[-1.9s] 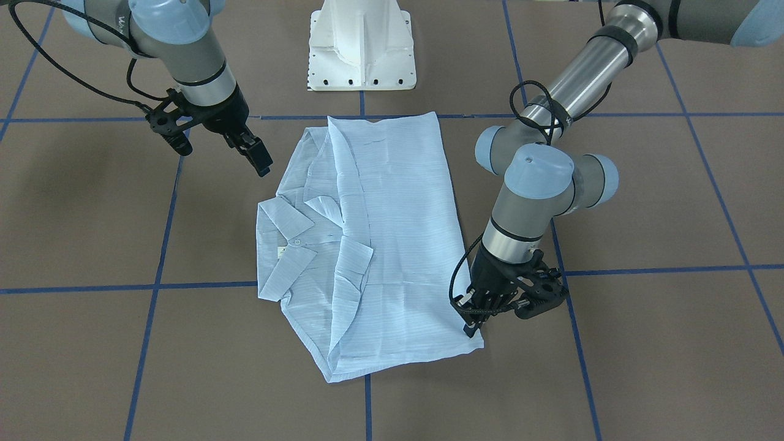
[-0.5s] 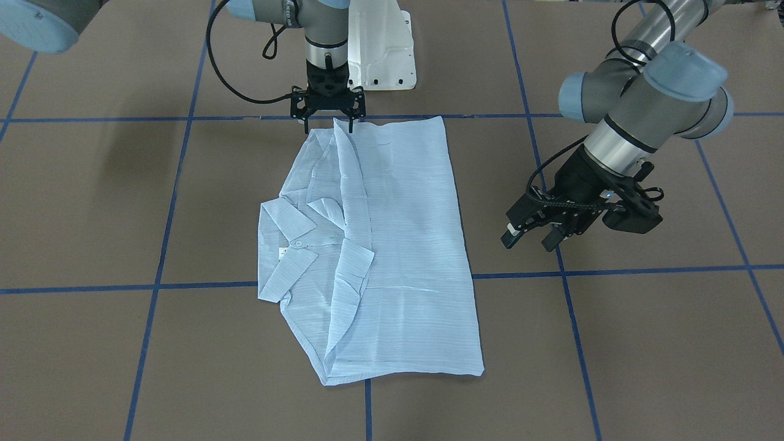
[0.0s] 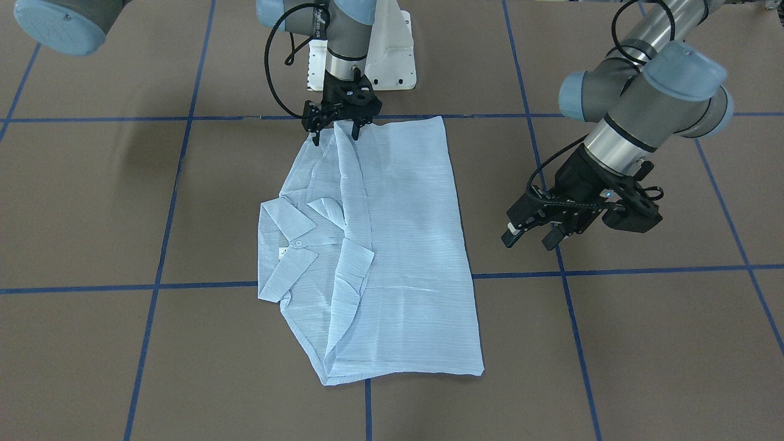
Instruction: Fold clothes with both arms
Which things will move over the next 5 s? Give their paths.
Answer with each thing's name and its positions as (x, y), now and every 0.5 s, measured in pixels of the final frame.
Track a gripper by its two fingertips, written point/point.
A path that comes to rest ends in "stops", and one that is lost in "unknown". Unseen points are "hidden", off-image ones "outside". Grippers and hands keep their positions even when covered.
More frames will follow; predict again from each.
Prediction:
robot's left gripper: (544, 247)/(506, 244) (544, 247)/(506, 243) (543, 241)/(504, 237) (555, 228)/(518, 223) (587, 214)/(550, 207) (587, 213)/(550, 206) (587, 209)/(550, 201) (589, 205)/(552, 197) (589, 197)/(551, 188) stops
robot's right gripper: (353, 139)/(317, 145) (319, 151)/(281, 156) (266, 145)/(224, 149) (296, 162)/(253, 166) (343, 180)/(301, 185) (345, 190)/(305, 195) (301, 204)/(259, 210) (263, 196)/(217, 203) (285, 180)/(240, 176) (319, 148)/(285, 133) (330, 135)/(306, 116)

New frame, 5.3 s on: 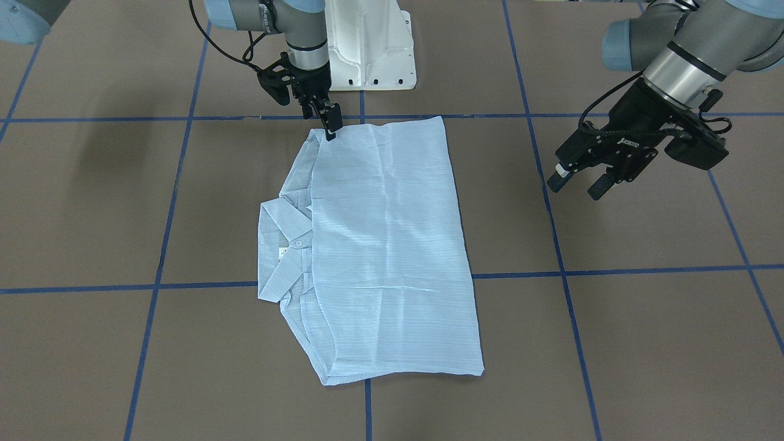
robot's left gripper: (590, 197)/(552, 189) (590, 197)/(553, 189) (591, 197)/(553, 189) (591, 196)/(554, 188) (582, 191)/(547, 186) (502, 141)/(471, 139) (459, 123)/(434, 129) (454, 127)/(432, 138) (444, 118)/(427, 128) stops
robot's right gripper: (331, 140)/(309, 120) (329, 146)/(310, 127) (329, 146)/(312, 129) (324, 141)/(320, 136) (323, 133)/(323, 133) stops

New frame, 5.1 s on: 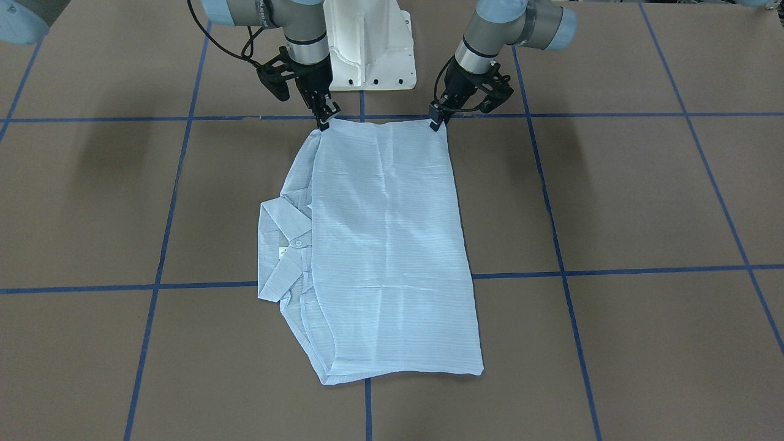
light blue shirt: (372, 254) (372, 251) (370, 224) (366, 208) (365, 217) (369, 233) (373, 249) (373, 255) stops
robot's left gripper: (443, 123)/(432, 130) (434, 124)/(434, 124) (428, 85)/(428, 85) (428, 65)/(428, 65) (441, 131)/(441, 131) (462, 216)/(461, 216) (478, 272)/(478, 273) (489, 305)/(482, 309) (515, 308)/(493, 319) (576, 268)/(548, 266) (695, 225)/(662, 214)
robot's right gripper: (324, 130)/(324, 130) (324, 129)/(324, 129) (320, 102)/(320, 102) (306, 76)/(306, 76) (311, 149)/(310, 149) (321, 224)/(321, 224) (324, 277)/(324, 276) (322, 317)/(306, 300) (297, 347)/(265, 316) (191, 332)/(154, 307) (68, 273)/(21, 262)

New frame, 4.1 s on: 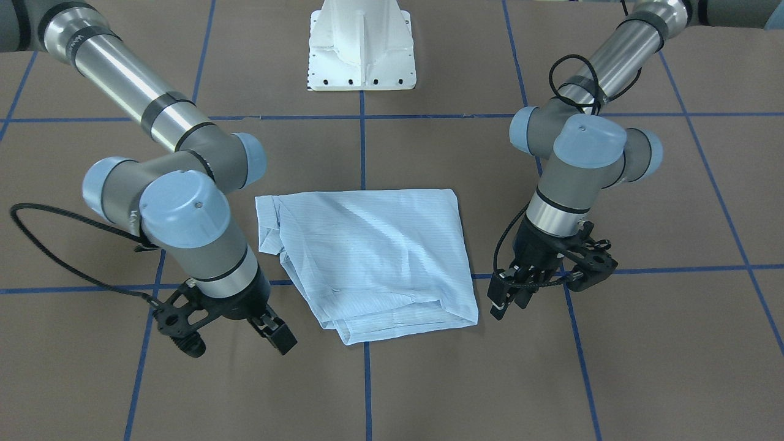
robot's left gripper: (520, 305)/(497, 315) (597, 258)/(568, 254) (717, 221)/(682, 209) outside/(765, 192) outside outside outside outside outside outside outside
robot's right gripper: (285, 349)/(252, 317) (165, 326)/(126, 303) (43, 260)/outside outside outside outside outside outside outside stops

